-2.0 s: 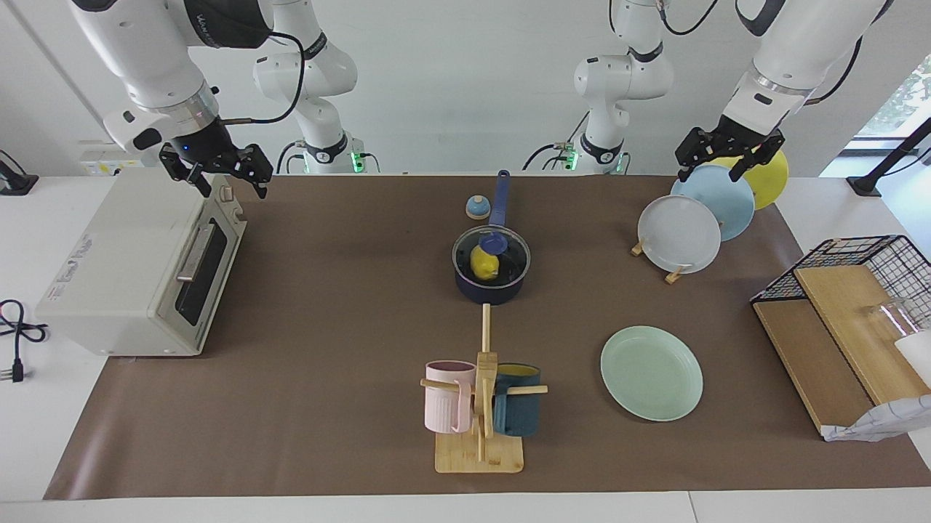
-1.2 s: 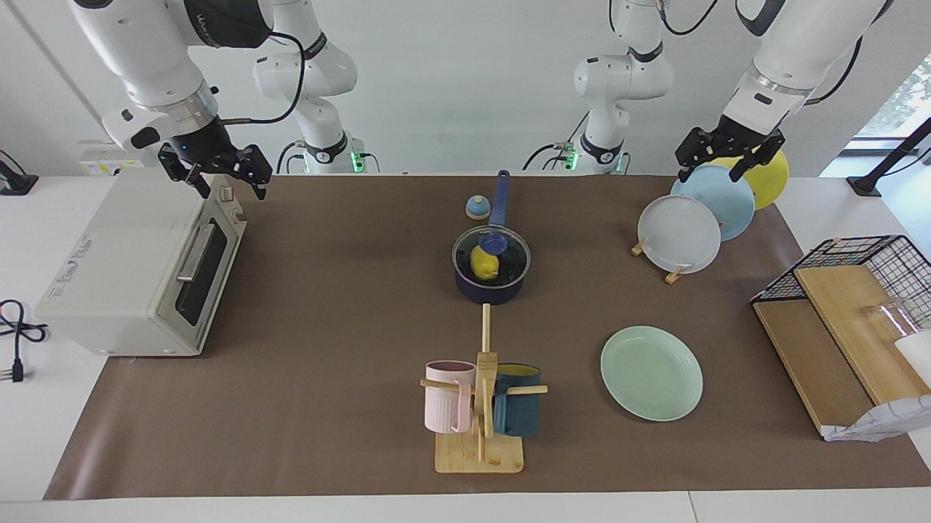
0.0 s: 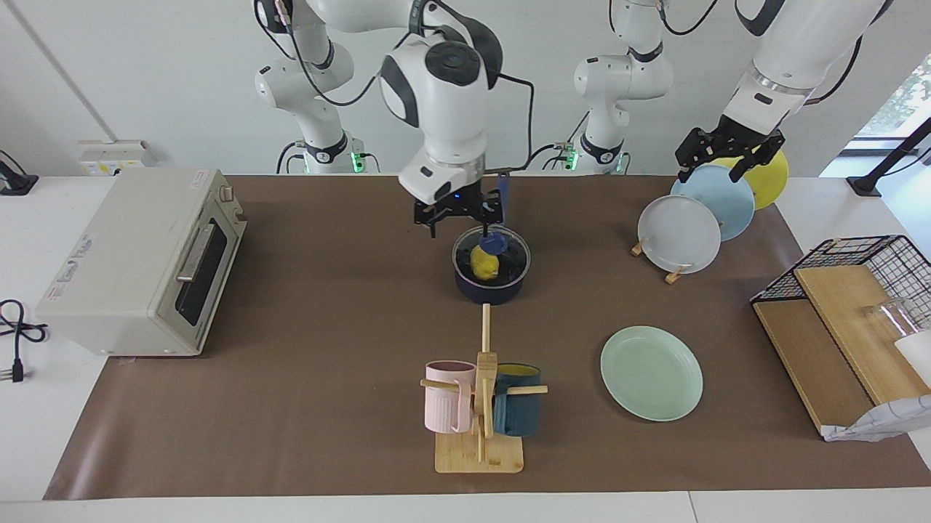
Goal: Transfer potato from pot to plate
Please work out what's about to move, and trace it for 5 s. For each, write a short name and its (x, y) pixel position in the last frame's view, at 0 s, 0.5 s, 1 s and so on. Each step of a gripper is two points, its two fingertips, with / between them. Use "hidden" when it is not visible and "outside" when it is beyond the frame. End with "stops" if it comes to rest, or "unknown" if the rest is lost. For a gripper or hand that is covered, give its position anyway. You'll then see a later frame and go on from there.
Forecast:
glass lid with blue knob: (492, 256) (492, 256) (492, 256) (492, 256) (492, 256) (493, 255) (489, 254) (432, 277) (349, 298) (308, 309) (299, 308)
robot's left gripper: (685, 179)/(733, 177) (680, 183)/(727, 179) (678, 185)/(725, 182) (677, 187)/(724, 184) (677, 188)/(724, 184) (676, 189)/(723, 186) (675, 190)/(722, 187) (646, 188)/(693, 185) (553, 196)/(596, 192) (491, 233)/(529, 225) (482, 253)/(519, 244)
robot's right gripper: (442, 236)/(489, 237) (485, 251)/(528, 253) (478, 255)/(520, 257) (475, 247)/(515, 248) (474, 247)/(513, 248) (480, 249)/(507, 249) (478, 248)/(506, 248) (417, 267)/(448, 264) (329, 292)/(361, 288) (289, 305)/(319, 300) (274, 306)/(302, 300)

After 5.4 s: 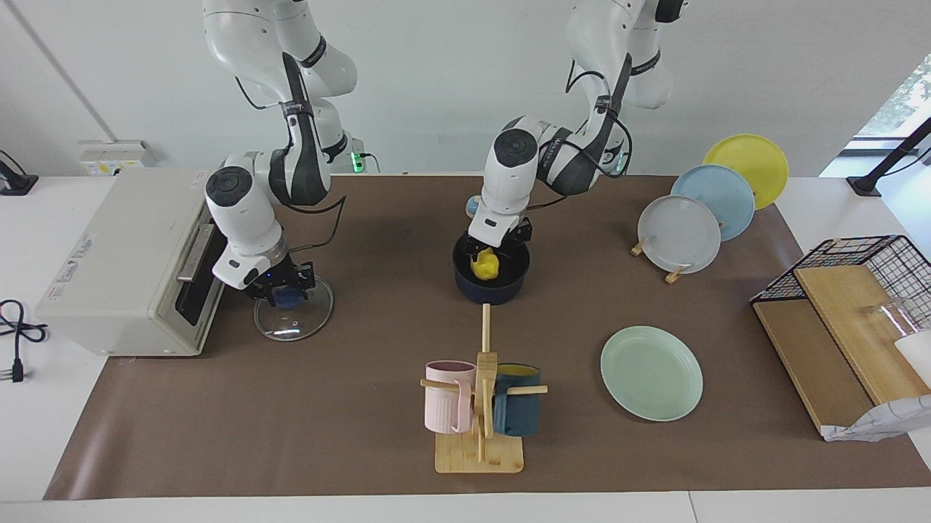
yellow potato: (484, 261) (486, 263) (486, 263) (487, 263) (513, 254) (590, 266) (660, 337) (660, 361) (660, 372) stops
robot's left gripper: (474, 259)/(510, 250) (467, 264)/(502, 254) (468, 265)/(501, 256) (473, 265)/(495, 259) (481, 250)/(505, 243) (584, 259)/(612, 254) (649, 336)/(676, 332) (653, 365)/(680, 361) (648, 368)/(673, 365) (643, 366)/(684, 361) (671, 316)/(717, 310)
robot's right gripper: (275, 303)/(305, 297) (260, 299)/(303, 290) (222, 250)/(272, 243) (209, 204)/(262, 200) (198, 202)/(251, 199) (198, 196)/(251, 193) (200, 189)/(253, 189) stops

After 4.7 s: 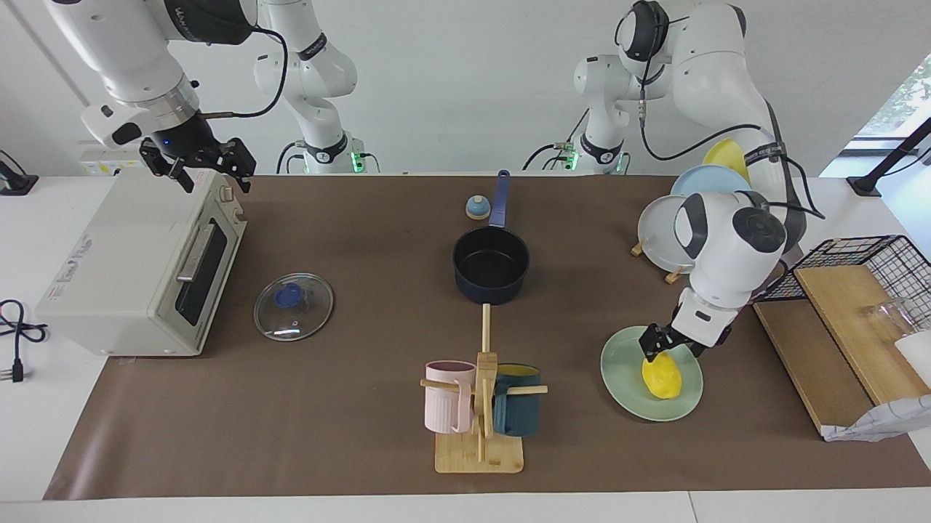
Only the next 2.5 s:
robot's left gripper: (652, 357)/(695, 351) (690, 266)/(738, 260) (697, 196)/(745, 190) (685, 194)/(734, 191) (684, 184)/(733, 182) (682, 186)/(730, 185)

